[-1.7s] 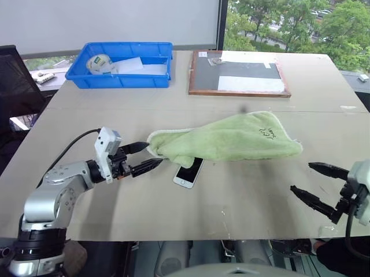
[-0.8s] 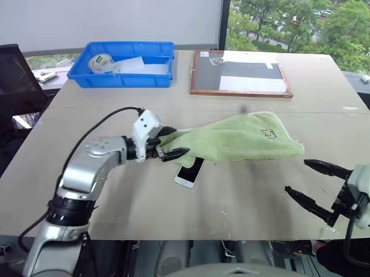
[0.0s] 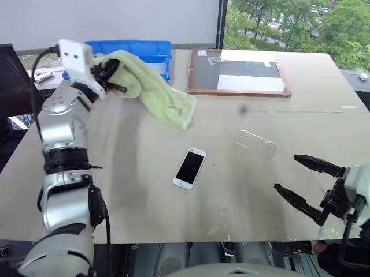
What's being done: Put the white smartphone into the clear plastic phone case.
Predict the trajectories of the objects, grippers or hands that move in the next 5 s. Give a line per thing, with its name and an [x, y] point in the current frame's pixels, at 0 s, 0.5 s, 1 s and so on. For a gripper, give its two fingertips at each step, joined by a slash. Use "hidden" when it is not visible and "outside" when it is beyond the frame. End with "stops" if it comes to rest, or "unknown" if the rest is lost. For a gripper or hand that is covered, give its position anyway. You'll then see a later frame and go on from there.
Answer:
light green towel: [149, 88] [143, 107] [138, 122] stops
white smartphone: [190, 167] [190, 167] [190, 167] [190, 167] [191, 167] [193, 167] [196, 167] [199, 165] [202, 164] stops
left gripper: [119, 61]/[120, 63] [156, 112]/[158, 114] [190, 153]/[193, 155] [200, 150]/[199, 163] [197, 148]/[183, 171] [201, 157]/[181, 176] [209, 159]/[189, 180] [212, 157]/[194, 177] [216, 155]/[200, 174] [215, 154]/[200, 173] [211, 156]/[198, 174]
right gripper: [294, 156]/[274, 185] [290, 157]/[271, 185] [288, 158]/[270, 186] [291, 161]/[271, 188] [290, 161]/[268, 187] [290, 161]/[267, 187] [289, 162]/[267, 187] [288, 165]/[266, 192] [288, 169]/[266, 196] [286, 172]/[265, 199] [286, 174]/[264, 201]

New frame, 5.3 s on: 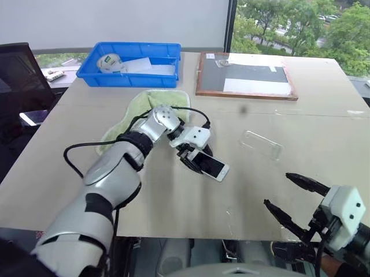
white smartphone: [208, 165] [246, 174] [258, 182] [264, 185] [266, 184] stops
clear plastic phone case: [258, 144] [258, 144] [258, 144] [258, 144] [258, 144] [258, 144] [258, 144] [260, 144] [237, 134] [213, 155] [209, 159]
left gripper: [213, 156]/[203, 174] [247, 159]/[239, 180] [255, 155]/[250, 179] [252, 144]/[251, 170] [244, 140]/[245, 164] [237, 136]/[238, 158] [246, 135]/[247, 157] [250, 147]/[249, 150] [233, 138]/[233, 141] [205, 161]/[205, 164] [202, 163]/[202, 169]
right gripper: [286, 174]/[264, 201] [304, 173]/[280, 195] [293, 174]/[274, 197] [284, 171]/[269, 190] [283, 171]/[273, 183] [282, 170]/[278, 176] [298, 161]/[290, 169] [307, 160]/[288, 181] [304, 165]/[284, 188] [291, 166]/[273, 192] [283, 169]/[269, 195]

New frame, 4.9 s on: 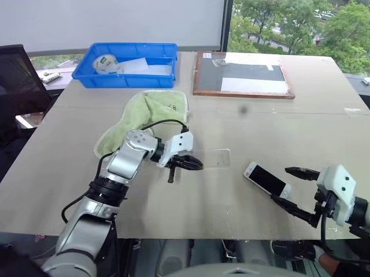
white smartphone: [267, 181] [267, 181] [265, 181] [265, 181] [254, 147] [225, 159] [219, 160] [217, 161] [219, 160] [231, 159] [239, 158]
clear plastic phone case: [209, 159] [208, 159] [208, 159] [208, 159] [208, 159] [207, 160] [204, 162] [203, 163] [205, 163] [217, 160] [227, 159]
left gripper: [203, 166]/[203, 168] [197, 150]/[198, 171] [190, 156]/[194, 178] [187, 159]/[190, 181] [182, 162]/[187, 181] [177, 166]/[183, 185] [173, 163]/[179, 181] [174, 162]/[180, 179] [180, 166]/[180, 167] [195, 160]/[195, 163] [206, 160]/[206, 163]
right gripper: [284, 169]/[271, 196] [278, 168]/[264, 190] [269, 170]/[256, 189] [267, 172]/[256, 189] [255, 136]/[247, 156] [223, 148]/[224, 169] [216, 149]/[217, 170] [212, 149]/[214, 174] [236, 156]/[236, 159] [253, 155]/[253, 156] [261, 158]/[261, 160]

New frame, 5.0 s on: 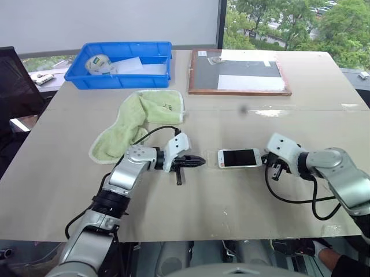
white smartphone: [239, 158] [232, 157] [228, 157] [227, 158] [231, 158] [232, 158] [231, 159] [228, 162] [230, 164] stops
clear plastic phone case: [227, 159] [227, 159] [226, 158] [226, 159] [230, 159] [231, 159] [230, 160] [227, 162] [229, 165] stops
left gripper: [206, 160]/[206, 163] [206, 160]/[206, 162] [205, 160]/[205, 162] [202, 160]/[202, 162] [202, 156]/[202, 158] [220, 158]/[220, 160] [219, 159]/[219, 161] [216, 162]/[216, 164] stops
right gripper: [261, 158]/[261, 160] [253, 156]/[253, 158] [248, 155]/[248, 157] [248, 155]/[248, 158] [256, 162]/[256, 163] [249, 145]/[249, 147] [241, 151]/[241, 153] [235, 156]/[235, 158] [240, 162]/[240, 164] [247, 164]/[247, 166] [245, 163]/[245, 166]

